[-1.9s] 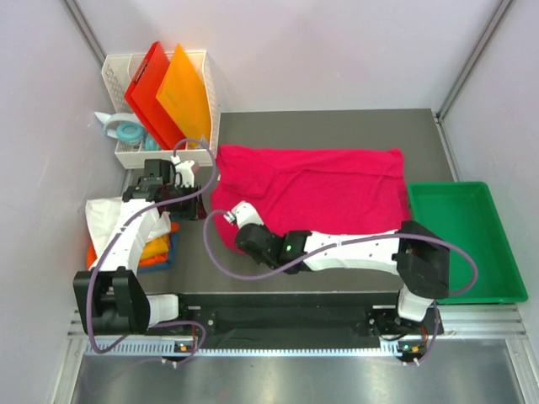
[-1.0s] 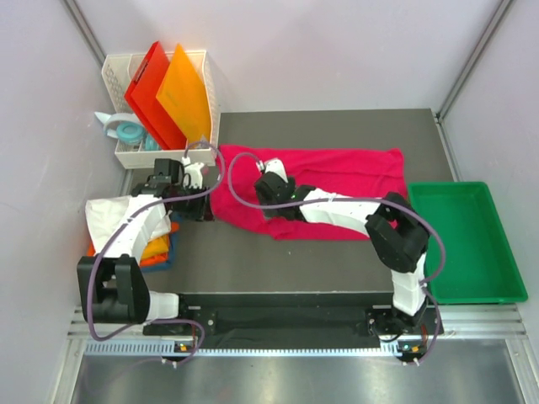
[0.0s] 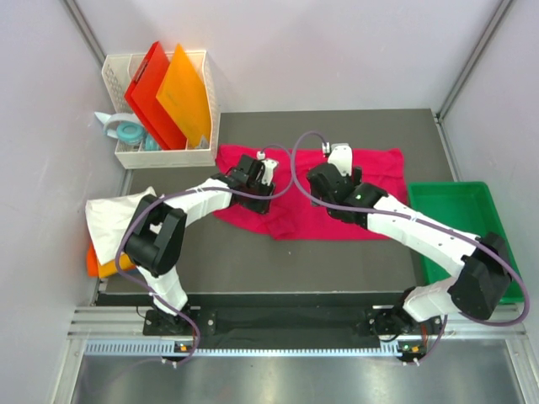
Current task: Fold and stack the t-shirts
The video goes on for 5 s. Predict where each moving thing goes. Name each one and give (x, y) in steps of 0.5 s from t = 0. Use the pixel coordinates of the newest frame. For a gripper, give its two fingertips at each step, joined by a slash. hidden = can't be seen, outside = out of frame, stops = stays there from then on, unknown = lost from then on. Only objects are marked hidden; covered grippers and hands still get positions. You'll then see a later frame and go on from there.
robot's left gripper: (259, 207)/(268, 211) (264, 215)/(273, 219) (266, 222)/(274, 226) (266, 223)/(274, 227) (267, 219)/(275, 222) (271, 216)/(273, 217) (263, 210)/(263, 210) (248, 213)/(248, 213) (244, 223)/(244, 223) stops
robot's right gripper: (322, 191)/(348, 190) (323, 196)/(348, 195) (323, 199)/(348, 199) (321, 200)/(347, 200) (321, 202)/(347, 202) (321, 202)/(345, 202) (332, 207)/(355, 208) (350, 233)/(371, 238) (383, 232)/(401, 241) (396, 236)/(412, 247) (398, 230)/(412, 239)

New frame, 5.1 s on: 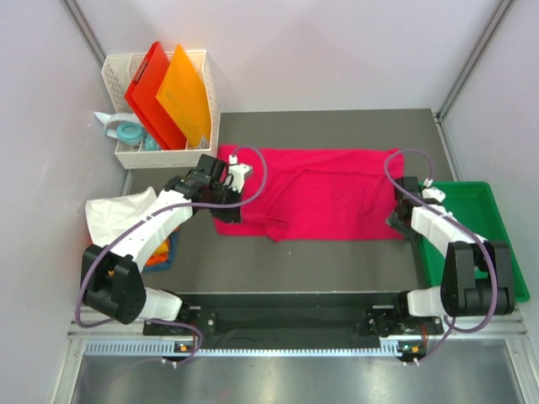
red t-shirt: (308, 194) (308, 194) (308, 194) (307, 195) (307, 189) (307, 181) (307, 178) stops
robot's left gripper: (240, 221)/(240, 221) (240, 220)/(240, 220) (239, 219)/(239, 219) (229, 212)/(229, 212) (217, 199)/(217, 199) (215, 175)/(215, 175) (215, 164)/(215, 164) (218, 158)/(218, 158) (213, 156)/(213, 156) (210, 155)/(215, 156) (214, 139)/(224, 141)
robot's right gripper: (399, 228)/(413, 238) (404, 232)/(408, 235) (408, 235)/(408, 235) (403, 233)/(403, 233) (407, 209)/(407, 209) (414, 192)/(414, 192) (411, 179)/(411, 179) (407, 172)/(407, 172) (404, 169)/(404, 169) (400, 165)/(407, 168) (387, 142)/(397, 147)

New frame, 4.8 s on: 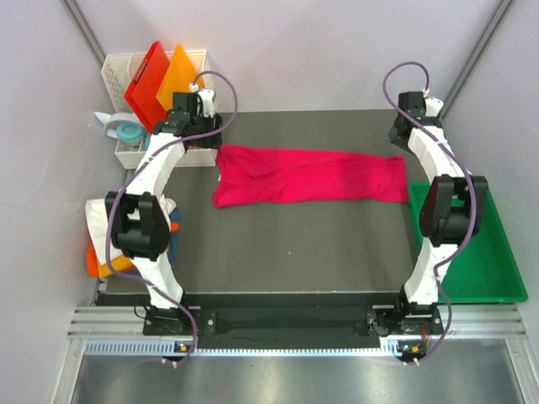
red t-shirt: (307, 176) (307, 176) (307, 176) (307, 176) (307, 176) (307, 176) (307, 176) (307, 177) (306, 184) (302, 197) (299, 210)
robot's left gripper: (204, 141)/(221, 143) (247, 180)/(254, 183) (238, 202)/(244, 204) (235, 202)/(241, 204) (243, 177)/(250, 179) (259, 200)/(259, 200) (257, 208)/(257, 208) (251, 223)/(251, 223) (249, 203)/(249, 203) (251, 179)/(251, 179) (278, 168)/(278, 168)
robot's right gripper: (396, 143)/(414, 151) (369, 177)/(375, 179) (366, 178)/(373, 180) (367, 187)/(374, 189) (370, 146)/(383, 151) (380, 155)/(383, 156) (381, 155)/(381, 155) (383, 163)/(383, 163) (370, 195)/(370, 195) (347, 236)/(347, 236) (291, 269)/(291, 269)

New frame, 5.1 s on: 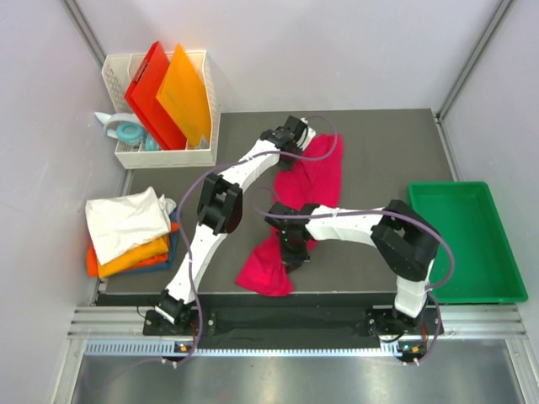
robot's left gripper: (282, 167)/(282, 167) (249, 157)/(251, 158) (238, 190)/(238, 190) (233, 221)/(233, 221) (246, 241)/(246, 241) (258, 254)/(258, 254) (263, 236)/(263, 236) (259, 175)/(259, 175) (279, 186)/(279, 186) (284, 171)/(284, 171) (276, 158)/(276, 159)
robot's right gripper: (288, 270)/(288, 270) (313, 210)/(322, 211) (344, 156)/(344, 156) (349, 166)/(349, 166) (337, 164)/(337, 164) (318, 161)/(318, 161) (319, 157)/(319, 157) (338, 135)/(338, 135) (344, 190)/(344, 190) (343, 201)/(343, 201) (344, 204)/(344, 204)

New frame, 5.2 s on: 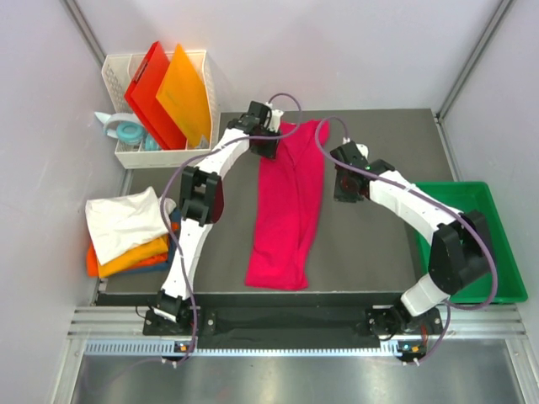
robot's left gripper: (266, 155)/(274, 158) (236, 150)/(246, 154) (215, 182)/(226, 186) (206, 187)/(219, 191) (206, 192)/(218, 196) (207, 196)/(219, 199) (207, 198)/(219, 201) (208, 203)/(220, 206) (208, 205)/(220, 207) (211, 197)/(222, 200) (211, 195)/(222, 197)
robot's right gripper: (342, 198)/(342, 198) (295, 145)/(307, 144) (291, 157)/(304, 153) (286, 153)/(303, 146) (291, 149)/(301, 147) (287, 151)/(304, 147) (281, 154)/(295, 151) (285, 156)/(294, 155) (285, 156)/(299, 155) (295, 147)/(309, 145) (302, 143)/(313, 141)

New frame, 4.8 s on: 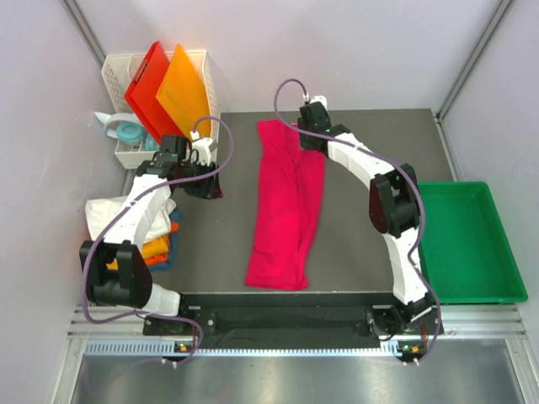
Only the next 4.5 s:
robot's left gripper: (211, 193)/(222, 195) (214, 195)/(224, 197) (217, 203)/(227, 205) (218, 205)/(228, 206) (218, 204)/(228, 206) (218, 206)/(228, 208) (219, 208)/(228, 209) stops
robot's right gripper: (305, 144)/(318, 143) (286, 142)/(294, 140) (284, 152)/(292, 150) (288, 155)/(294, 154) (293, 153)/(293, 153) (297, 153)/(297, 153) (308, 158)/(308, 158) (311, 165)/(321, 165) (305, 127)/(305, 127) (301, 152)/(301, 152)

